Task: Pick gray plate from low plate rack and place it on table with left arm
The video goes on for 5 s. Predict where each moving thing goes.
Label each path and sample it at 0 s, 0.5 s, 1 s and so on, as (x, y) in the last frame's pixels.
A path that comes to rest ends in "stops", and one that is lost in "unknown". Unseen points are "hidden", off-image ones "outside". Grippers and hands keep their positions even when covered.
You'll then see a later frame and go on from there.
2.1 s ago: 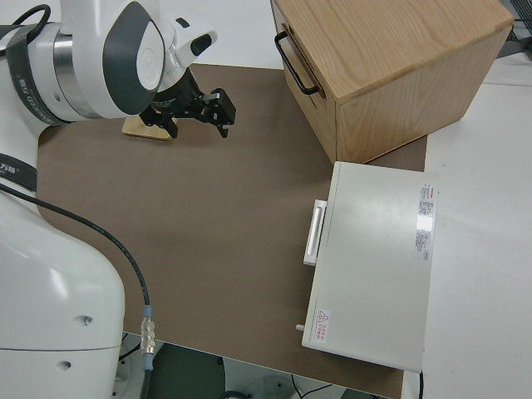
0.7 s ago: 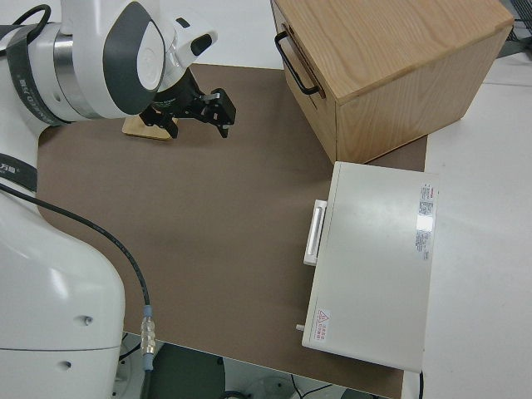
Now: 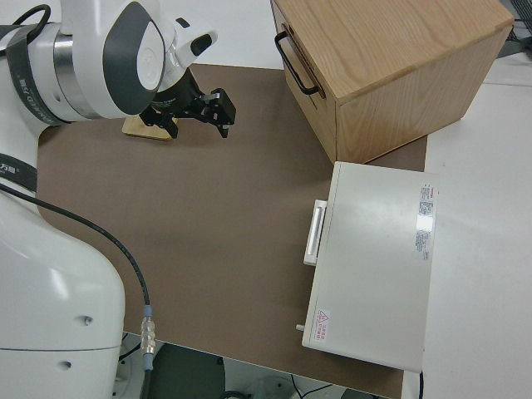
gray plate: hidden hidden hidden hidden hidden hidden (31, 209) (39, 211) (45, 214) stops

